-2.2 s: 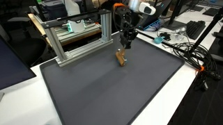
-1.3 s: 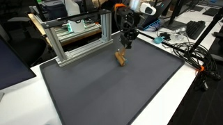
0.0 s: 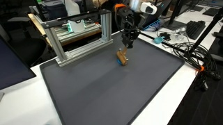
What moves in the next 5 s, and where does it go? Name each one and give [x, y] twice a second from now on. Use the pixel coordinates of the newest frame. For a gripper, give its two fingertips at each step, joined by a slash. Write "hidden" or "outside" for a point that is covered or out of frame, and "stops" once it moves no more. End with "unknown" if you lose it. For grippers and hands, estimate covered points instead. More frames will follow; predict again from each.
wooden hand roller: [123, 56] [123, 56] [123, 56] [124, 56] [125, 55] [126, 55] [129, 53] [130, 44] [131, 30] [129, 29] [128, 30]
gripper: [129, 44]/[126, 41] [129, 44]/[126, 40] [129, 44]/[126, 40] [130, 44]/[127, 40] [130, 44]/[127, 40] [131, 44]/[128, 40] [133, 44]/[130, 40] [131, 30]/[130, 26] [131, 10]/[133, 7] [128, 10]/[133, 8] [128, 12]/[134, 11]

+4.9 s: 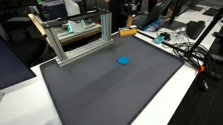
wooden hand roller: [128, 30] [129, 36] [129, 43] [126, 51] [124, 54] stops
gripper: [128, 11]/[135, 10] [127, 13]/[134, 12] [130, 24]/[137, 23] [125, 38]/[132, 37] [123, 42]/[130, 41] [124, 43]/[130, 43] stops

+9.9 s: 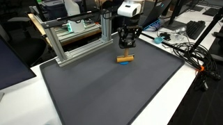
wooden hand roller: [125, 57] [126, 59] [127, 61] [125, 58] [125, 52] [124, 53] [124, 55] stops
gripper: [124, 45]/[131, 44] [126, 48]/[133, 47] [126, 49]/[133, 48] [122, 43]/[129, 42] [124, 37]/[131, 35] [123, 39]/[129, 38] [123, 42]/[129, 40] [124, 43]/[130, 42] stops

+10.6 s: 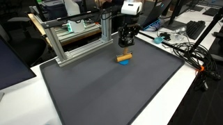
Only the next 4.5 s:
wooden hand roller: [125, 56] [126, 56] [126, 57] [127, 58] [127, 58] [128, 59] [129, 61] [126, 58] [120, 45] [112, 35]
gripper: [124, 44]/[130, 42] [125, 44]/[131, 43] [126, 45]/[132, 43] [126, 45]/[132, 44] [126, 46]/[132, 44] [127, 46]/[133, 45] [128, 49]/[134, 47] [124, 45]/[130, 43] [118, 29]/[124, 28] [109, 18]/[116, 17]

